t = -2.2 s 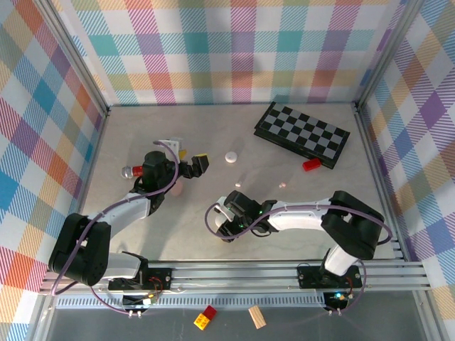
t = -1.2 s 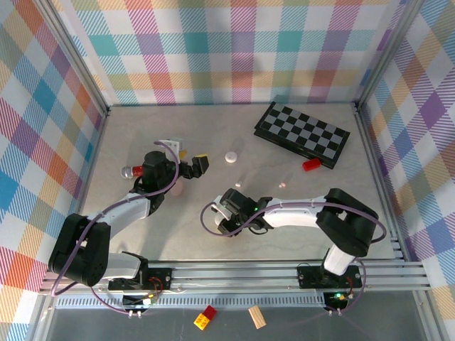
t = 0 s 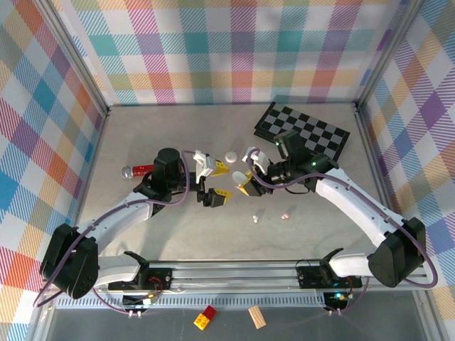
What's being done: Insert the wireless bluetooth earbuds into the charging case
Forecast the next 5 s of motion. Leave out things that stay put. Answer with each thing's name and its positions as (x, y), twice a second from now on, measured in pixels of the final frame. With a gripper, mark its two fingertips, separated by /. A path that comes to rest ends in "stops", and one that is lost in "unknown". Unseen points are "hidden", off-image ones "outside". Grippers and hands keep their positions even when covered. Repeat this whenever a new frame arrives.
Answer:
robot's left gripper: (229, 172)/(232, 194) (234, 181)/(234, 194) (236, 182)/(235, 195) (237, 182)/(236, 195) (237, 183)/(237, 195) (237, 185)/(237, 195) (237, 187)/(237, 194) (238, 183)/(238, 191) (238, 179)/(238, 187) (238, 181)/(239, 189) (238, 177)/(239, 184)
robot's right gripper: (241, 188)/(244, 181) (239, 190)/(241, 182) (240, 192)/(241, 185) (240, 193)/(241, 185) (241, 191)/(242, 184) (241, 193)/(242, 185) (241, 194)/(243, 181) (242, 190)/(245, 175) (243, 185)/(248, 170) (248, 172)/(255, 159) (253, 175)/(261, 157)

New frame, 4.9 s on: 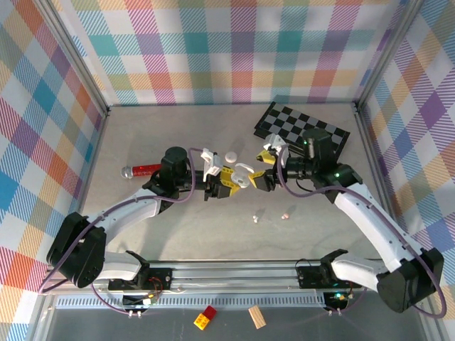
white charging case: (242, 175) (233, 163) (221, 152) (210, 143) (207, 142) (204, 140) (196, 136) (181, 130) (173, 127) stops
robot's left gripper: (238, 179)/(239, 186) (230, 166)/(232, 173) (224, 157)/(226, 164) (208, 148)/(210, 154) (206, 147)/(209, 153) (202, 145)/(205, 150) (196, 142)/(199, 147) (177, 135)/(181, 139) stops
robot's right gripper: (250, 176)/(257, 159) (270, 165)/(283, 159) (256, 186)/(270, 188) (236, 175)/(248, 177) (230, 174)/(240, 176) (228, 180)/(238, 181) (230, 181)/(240, 182) (230, 187)/(241, 181) (236, 189)/(241, 182) stops

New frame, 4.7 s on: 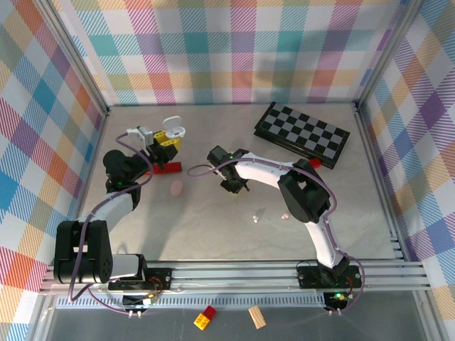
white charging case: (173, 127) (173, 127) (184, 133) (198, 140) (208, 143) (213, 143) (212, 139) (203, 134) (199, 133) stops
white earbud: hidden hidden (250, 176) (247, 181) (241, 190) (237, 194) (234, 192) (234, 191) hidden hidden hidden
robot's left gripper: (173, 134)/(178, 138) (173, 134)/(178, 138) (179, 135)/(183, 140) (198, 147)/(202, 153) (210, 152)/(214, 158) (213, 149)/(217, 155) (211, 144)/(215, 149) (201, 139)/(205, 144) (197, 139)/(202, 144) stops
robot's right gripper: (236, 187)/(239, 183) (236, 186)/(238, 183) (246, 170)/(249, 169) (246, 174)/(248, 175) (243, 163)/(245, 165) (247, 165)/(250, 167) (244, 182)/(252, 184) (237, 188)/(245, 188) (227, 193)/(235, 194) (227, 196)/(235, 197) (226, 188)/(234, 189)

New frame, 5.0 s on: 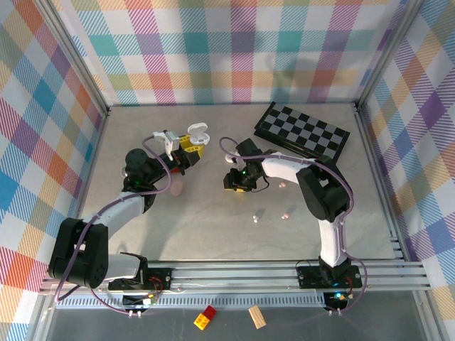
white charging case: (198, 134) (198, 134) (198, 135) (198, 135) (198, 135) (198, 136) (198, 136) (198, 139) (198, 139) (213, 148) (220, 152)
white earbud: hidden (231, 187) (230, 188) (228, 188) (227, 189) (227, 190) (230, 188) (250, 186) hidden (230, 161) hidden
robot's left gripper: (197, 139)/(201, 145) (197, 140)/(202, 145) (197, 140)/(201, 145) (196, 140)/(201, 145) (197, 140)/(201, 146) (196, 141)/(201, 146) (196, 142)/(201, 147) (196, 144)/(201, 149) (197, 144)/(201, 150) (211, 153)/(215, 159) (219, 157)/(223, 163)
robot's right gripper: (226, 188)/(234, 189) (228, 182)/(235, 184) (228, 184)/(233, 185) (226, 183)/(231, 185) (225, 186)/(231, 188) (226, 188)/(230, 189) (230, 185)/(233, 186) (249, 183)/(253, 184) (252, 181)/(255, 181) (238, 157)/(242, 157) (228, 155)/(232, 155)

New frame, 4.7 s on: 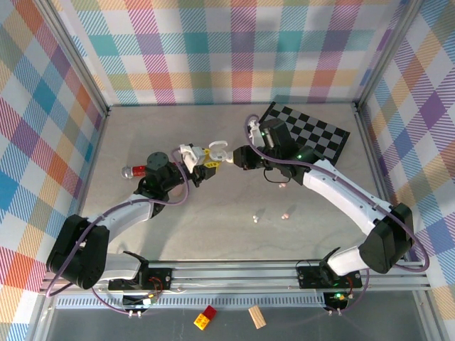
white charging case: (218, 151) (221, 152) (224, 153) (226, 152) (226, 150) (221, 145) (216, 140) (215, 139) (215, 140) (204, 136) (193, 132)
white earbud: (230, 161) hidden hidden hidden (224, 155) (219, 150) (214, 145) (212, 144) (212, 145) (201, 141) (191, 138)
white earbud: (255, 219) (255, 219) (255, 219) (255, 219) (255, 219) (255, 219) (255, 219) (254, 221) hidden hidden (249, 227)
robot's left gripper: (215, 155)/(220, 162) (221, 157)/(225, 163) (223, 159)/(227, 166) (223, 158)/(227, 165) (221, 152)/(225, 159) (215, 144)/(219, 150) (213, 143)/(217, 149) (213, 143)/(217, 150) (212, 143)/(217, 150) (204, 140)/(209, 146) (187, 136)/(193, 142)
robot's right gripper: (234, 157)/(237, 156) (224, 155)/(227, 154) (222, 156)/(226, 155) (220, 157)/(228, 156) (237, 168)/(247, 165) (254, 203)/(264, 205) (247, 211)/(258, 213) (244, 218)/(255, 219) (239, 227)/(251, 227) (238, 222)/(250, 218) (243, 230)/(254, 224)

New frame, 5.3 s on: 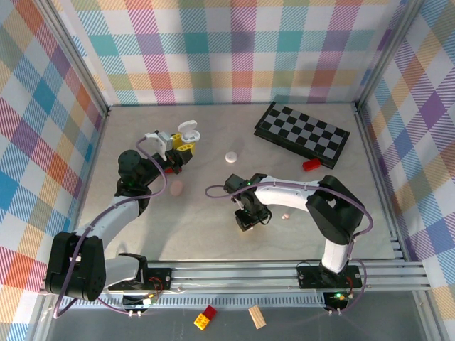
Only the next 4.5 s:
white charging case: (189, 131) (188, 132) (180, 129) (177, 128) (178, 128) (180, 130) (201, 143) (221, 154) (227, 157) (228, 158)
white earbud: (187, 137) (186, 138) (179, 135) (176, 134) (176, 134) (179, 135) (197, 147) (218, 157) (223, 161) (224, 161)
white earbud: (250, 227) (256, 223) hidden hidden hidden hidden hidden (234, 161) stops
robot's left gripper: (187, 137)/(193, 143) (187, 138)/(192, 143) (177, 134)/(183, 138) (176, 134)/(182, 138) (176, 135)/(182, 139) (178, 135)/(184, 140) (197, 146)/(202, 152) (219, 159)/(222, 165) (225, 162)/(228, 169) (227, 161)/(229, 168)
robot's right gripper: (247, 227)/(256, 221) (250, 218)/(261, 213) (248, 225)/(256, 219) (255, 226)/(260, 221) (255, 224)/(258, 220) (253, 215)/(256, 212) (247, 181)/(251, 179) (238, 166)/(241, 165) (234, 162)/(237, 161) (234, 162)/(237, 161)

